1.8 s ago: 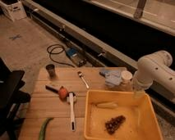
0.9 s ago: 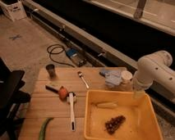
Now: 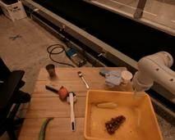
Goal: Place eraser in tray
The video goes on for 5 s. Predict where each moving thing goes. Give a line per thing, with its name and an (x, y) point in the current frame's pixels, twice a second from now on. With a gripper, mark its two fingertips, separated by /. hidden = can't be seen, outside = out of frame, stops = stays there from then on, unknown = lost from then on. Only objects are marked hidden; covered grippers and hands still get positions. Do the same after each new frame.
robot's right gripper: (136, 100)/(132, 84) (136, 102)/(133, 85) (130, 96)/(125, 80) (110, 91)/(104, 75) (98, 89)/(91, 75) (98, 89)/(91, 75) (87, 84)/(80, 71) (77, 85)/(73, 72) (68, 89)/(65, 76) (67, 89)/(65, 76) (63, 90)/(61, 77)

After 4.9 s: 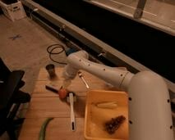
whiteboard eraser with black felt: (54, 88) (54, 88) (54, 88) (54, 88) (53, 88) (53, 87) (53, 83) (59, 77) (73, 73) (91, 76) (106, 82)
robot's right gripper: (64, 90)/(62, 77) (58, 91)/(57, 78) (53, 91)/(52, 79) (53, 91)/(53, 79) (56, 91)/(56, 83) (56, 88)/(56, 86) (55, 83)/(55, 82) (61, 78)/(61, 77) (76, 74)/(76, 73) (93, 77)/(93, 76) (113, 84)/(113, 83)

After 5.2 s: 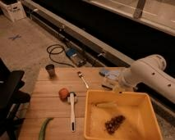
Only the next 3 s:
whiteboard eraser with black felt: (112, 85) (112, 85) (116, 88) (125, 97) (130, 107) (134, 111) (138, 115)
robot's right gripper: (115, 86)/(115, 85) (115, 86)/(115, 85) (120, 89)/(120, 88) (127, 98)/(128, 97) (132, 110)/(134, 105) (132, 115)/(139, 102) (130, 117)/(139, 102)

